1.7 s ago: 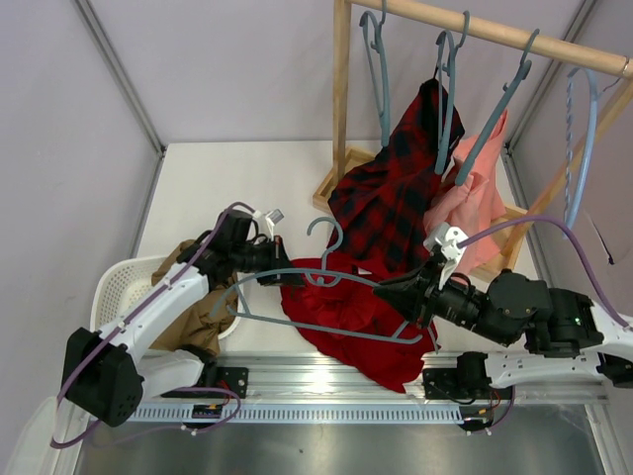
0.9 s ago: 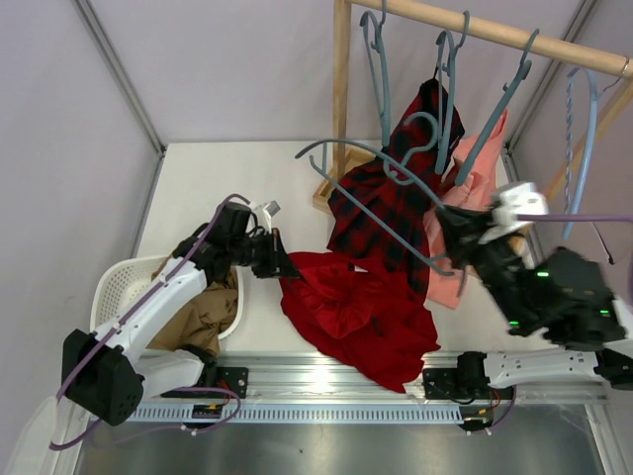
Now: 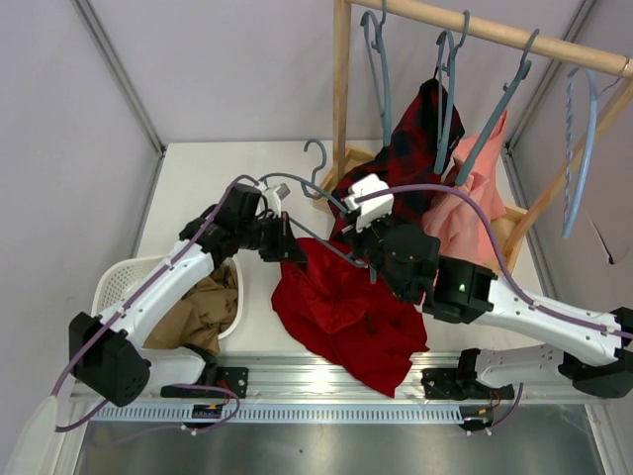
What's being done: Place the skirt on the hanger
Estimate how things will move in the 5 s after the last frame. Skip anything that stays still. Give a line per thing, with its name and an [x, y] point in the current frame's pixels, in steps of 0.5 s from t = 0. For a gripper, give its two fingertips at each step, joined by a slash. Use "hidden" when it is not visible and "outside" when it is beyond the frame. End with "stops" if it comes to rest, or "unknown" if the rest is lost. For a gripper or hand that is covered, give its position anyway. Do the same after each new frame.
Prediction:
blue-grey plastic hanger: [314, 210] [316, 210] [343, 204] [377, 196] [380, 241] [361, 290] [346, 286] [342, 273] stops
robot's right gripper: [344, 212]/[346, 210] [344, 209]/[346, 208] [347, 207]/[349, 207] [381, 193]/[384, 192] [449, 245]/[450, 243] [390, 292]/[391, 289] [365, 288]/[366, 285] [361, 276]/[362, 273] [365, 273]/[366, 270] stops

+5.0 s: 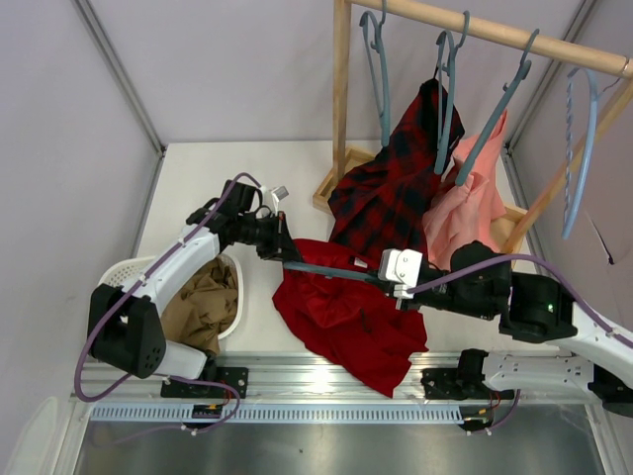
red skirt: [351, 308] [351, 308] [351, 308] [351, 309] [350, 309] [333, 307] [322, 304] [321, 303] [321, 302] [317, 299] [292, 287]
blue-grey plastic hanger: [345, 273] [341, 272] [337, 270] [335, 266] [338, 245] [320, 236] [316, 233] [320, 233] [315, 230] [303, 226] [272, 219]
robot's left gripper: [303, 261]/[303, 261] [303, 261]/[303, 261] [299, 265]/[301, 265] [263, 222]/[290, 222] [218, 203]/[249, 212] [285, 232]/[306, 239] [311, 227]/[333, 219] [339, 232]/[355, 225] [348, 232]/[355, 228] [341, 230]/[345, 229] [306, 224]/[308, 222]
robot's right gripper: [367, 277]/[368, 273] [359, 277]/[360, 274] [358, 279]/[359, 276] [368, 274]/[370, 272] [368, 255]/[370, 253] [334, 243]/[336, 241] [342, 243]/[344, 241] [343, 244]/[344, 242] [342, 243]/[344, 241] [333, 253]/[341, 247] [361, 284]/[375, 271]

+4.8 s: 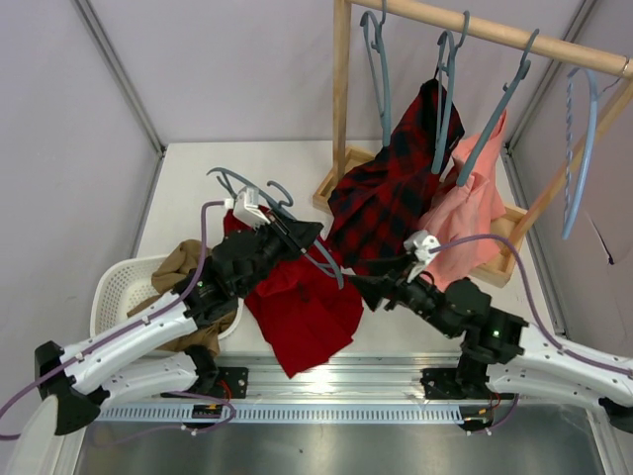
red skirt: [295, 290] [286, 281] [281, 276] stops
blue-grey plastic hanger: [278, 220] [259, 217] [248, 215] [248, 214] [245, 215] [242, 216] stops
robot's left gripper: [317, 224]/[320, 223] [295, 222]/[297, 221] [291, 221]/[292, 220] [291, 221]/[292, 220] [287, 222]/[288, 222] [282, 222]/[283, 221] [275, 227]/[276, 226] stops
robot's right gripper: [350, 276]/[365, 262] [338, 319]/[353, 306] [307, 313]/[321, 304] [299, 293]/[312, 290] [291, 292]/[301, 289] [294, 291]/[304, 287] [302, 290]/[313, 283] [295, 277]/[305, 269] [290, 271]/[297, 265] [289, 267]/[293, 263] [294, 267]/[294, 267]

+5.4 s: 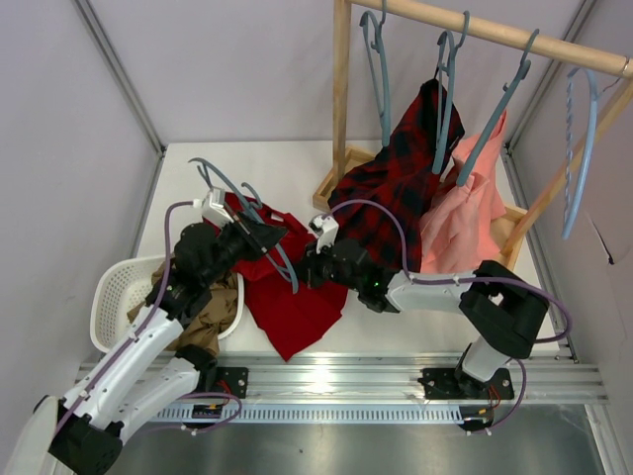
red skirt: [281, 273] [281, 272] [281, 271] [281, 270] [280, 268] [280, 269] [280, 269] [282, 267] [278, 263] stops
blue-grey plastic hanger: [247, 219] [249, 217] [248, 217] [249, 215] [250, 213] [250, 216] [249, 217] [254, 209] [252, 195] [248, 183] [252, 183]
robot's left gripper: [284, 229]/[285, 229] [287, 232]/[288, 232] [288, 234]/[289, 234] [293, 237]/[294, 238] [297, 239]/[298, 240] [298, 242]/[298, 243] [295, 245]/[295, 246] [298, 232]/[298, 233] [293, 202]/[294, 201] [287, 181]/[287, 180] [290, 178]/[290, 176]
robot's right gripper: [290, 269]/[290, 269] [288, 271]/[288, 271] [288, 276]/[288, 276] [287, 273]/[287, 273] [288, 275]/[288, 275] [288, 275]/[288, 275] [297, 269]/[297, 269] [293, 260]/[313, 263] [329, 243]/[351, 235] [288, 233]/[312, 214] [286, 209]/[297, 201]

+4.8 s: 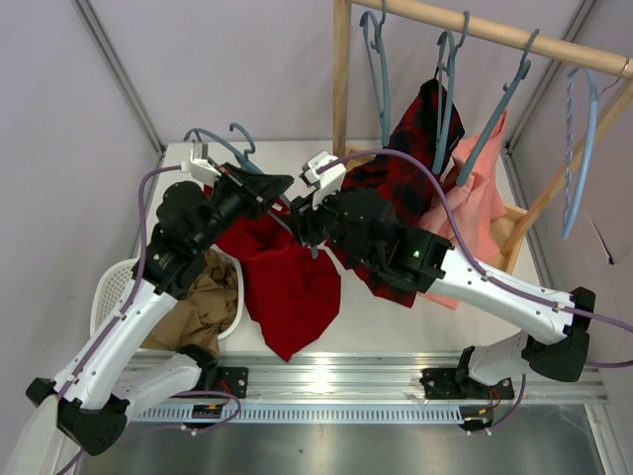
red skirt: [276, 264] [278, 265] [289, 238] [296, 221] [293, 221] [292, 220] [291, 217] [276, 205] [282, 214] [290, 216] [293, 229]
blue-grey plastic hanger: [252, 182] [250, 184] [268, 145] [281, 129] [278, 139] [277, 136] [281, 129] [285, 118] [289, 119] [290, 120] [291, 136]
robot's left gripper: [291, 179]/[291, 177] [286, 174]/[287, 173] [255, 159]/[269, 140] [234, 219]/[257, 204] [266, 227]/[275, 203] [271, 225]/[277, 199] [272, 210]/[274, 201] [261, 135]/[261, 134] [232, 169]/[275, 164] [222, 202]/[263, 199] [236, 191]/[263, 180]
robot's right gripper: [284, 214]/[298, 203] [285, 203]/[286, 202] [312, 170]/[314, 169] [303, 131]/[306, 130] [297, 160]/[299, 160] [296, 155]/[299, 154] [302, 147]/[304, 146] [307, 147]/[310, 146] [310, 143]/[313, 142] [313, 131]/[315, 130] [316, 156]/[318, 156]

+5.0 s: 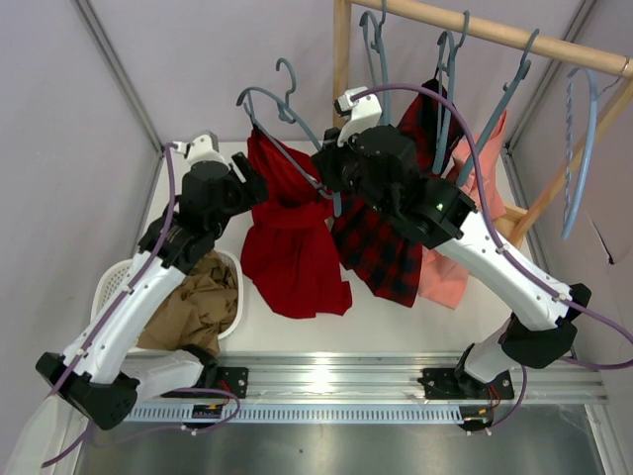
red skirt: [294, 232] [293, 231] [289, 223] [286, 215] [286, 230] [313, 249] [319, 286] [357, 271] [370, 267] [363, 261] [371, 250]
blue-grey plastic hanger: [291, 139] [292, 136] [293, 133] [295, 131] [298, 138] [316, 166] [354, 213] [435, 204] [438, 185] [416, 173] [423, 163]
blue-grey plastic hanger: [378, 69] [378, 69] [378, 69] [378, 69] [378, 69] [378, 69] [378, 69] [386, 67] [372, 67] [375, 69] [356, 64]
blue-grey plastic hanger: [446, 94] [446, 94] [446, 94] [446, 94] [446, 94] [446, 94] [446, 94] [451, 94] [440, 84] [417, 82] [411, 78]
red and black plaid skirt: [394, 196] [394, 196] [394, 196] [394, 196] [394, 196] [394, 196] [394, 196] [395, 192] [397, 185] [395, 184] [392, 181]
robot's left gripper: [238, 190]/[264, 179] [241, 197]/[268, 184] [255, 200]/[260, 198] [251, 152]/[251, 152] [236, 163]/[274, 152] [188, 146]/[231, 136] [212, 140]/[253, 134] [217, 141]/[257, 135] [223, 142]/[262, 135] [227, 148]/[265, 142] [230, 149]/[268, 144]
robot's right gripper: [316, 157]/[318, 156] [316, 154]/[318, 153] [316, 154]/[318, 153] [318, 152]/[320, 151] [319, 157]/[321, 156] [352, 171]/[355, 170] [379, 234]/[382, 233] [454, 226]/[456, 226] [452, 200]/[455, 200] [426, 185]/[429, 184] [446, 189]/[449, 188]

